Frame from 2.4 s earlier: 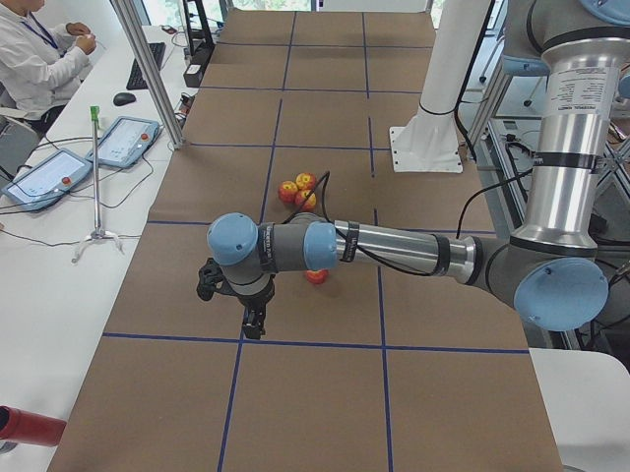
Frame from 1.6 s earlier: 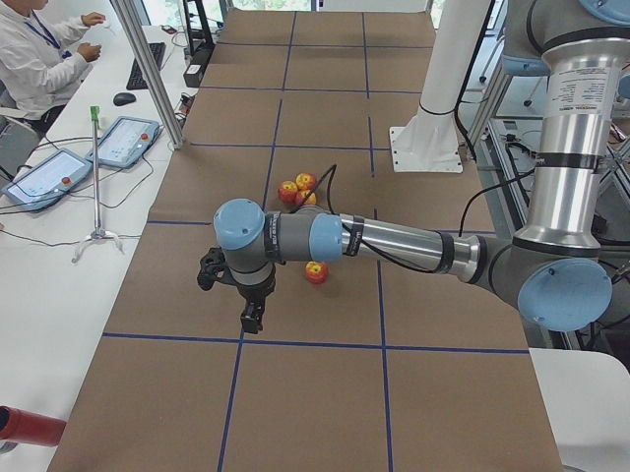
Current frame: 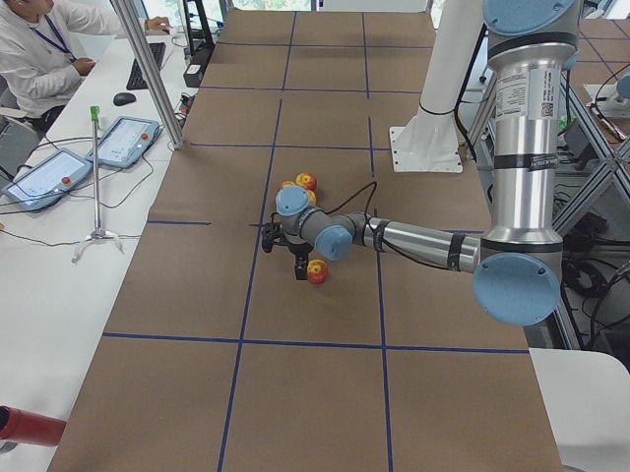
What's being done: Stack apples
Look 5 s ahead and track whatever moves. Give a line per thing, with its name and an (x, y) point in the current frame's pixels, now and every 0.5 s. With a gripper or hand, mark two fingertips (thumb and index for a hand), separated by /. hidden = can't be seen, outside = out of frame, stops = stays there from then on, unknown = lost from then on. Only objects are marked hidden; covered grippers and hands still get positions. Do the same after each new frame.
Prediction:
red-yellow apple: (317, 272) (317, 272) (317, 272) (315, 266) (306, 228) (296, 190) (294, 176) stops
human hand on the left: (90, 60)/(96, 64) (89, 61)/(95, 65) (87, 62)/(92, 67) (86, 64)/(90, 69) outside outside outside (68, 67)/(74, 76) (78, 86)/(83, 90) (84, 97)/(89, 100) (85, 99)/(90, 104)
robot's left gripper: (304, 278)/(307, 253) (308, 282)/(311, 257) (313, 284)/(316, 259) (317, 282)/(319, 263) (309, 235)/(312, 217) (291, 191)/(292, 174) (295, 188)/(297, 172) (298, 190)/(300, 175) stops

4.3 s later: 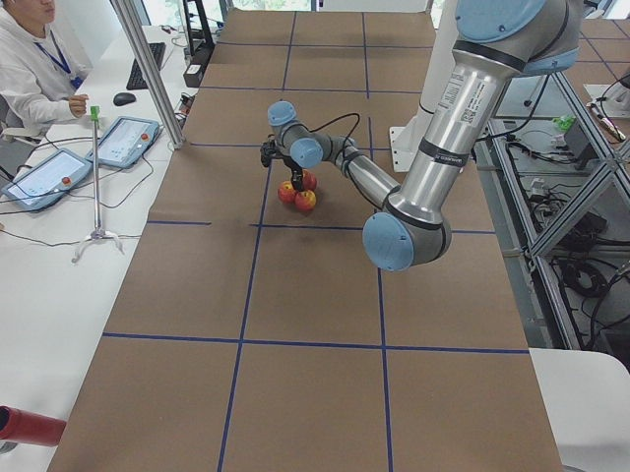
human hand on the right: outside outside (84, 47)/(89, 53) (78, 41)/(81, 44) (70, 34)/(71, 31) (62, 26)/(61, 18) (59, 23)/(57, 12) stops
robot's left gripper: (301, 191)/(303, 176) (302, 191)/(303, 176) (299, 191)/(301, 176) (297, 190)/(299, 175) (297, 190)/(299, 175) (298, 190)/(300, 175) (301, 191)/(303, 177) (301, 192)/(304, 173) (290, 180)/(293, 160) (276, 211)/(282, 188) (253, 290)/(263, 260)

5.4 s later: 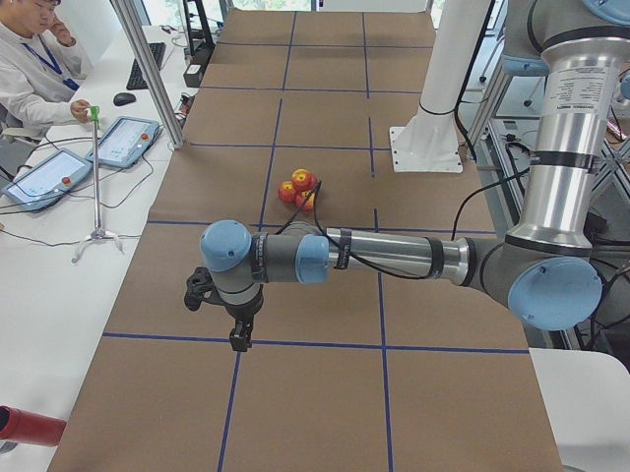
human hand on the right: (57, 25)/(54, 16) (57, 25)/(55, 16) (57, 25)/(56, 17) (74, 33)/(77, 32) (87, 36)/(93, 40) (95, 29)/(100, 34) outside outside outside outside outside

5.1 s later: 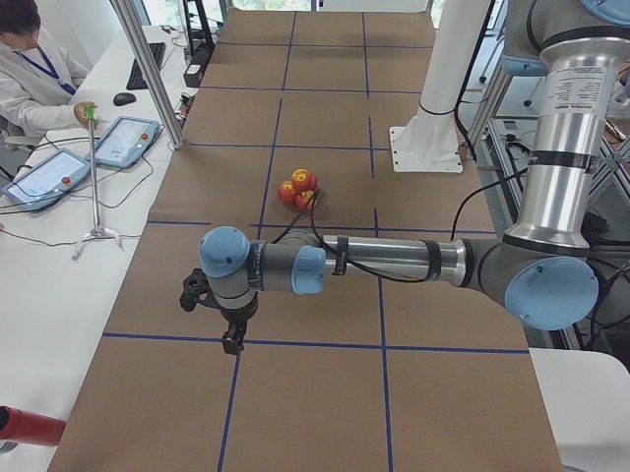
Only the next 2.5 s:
human hand on the left: (88, 109)/(96, 106) (84, 109)/(94, 106) (81, 109)/(91, 106) (77, 104)/(84, 100) (64, 64)/(61, 59) (57, 43)/(48, 36)

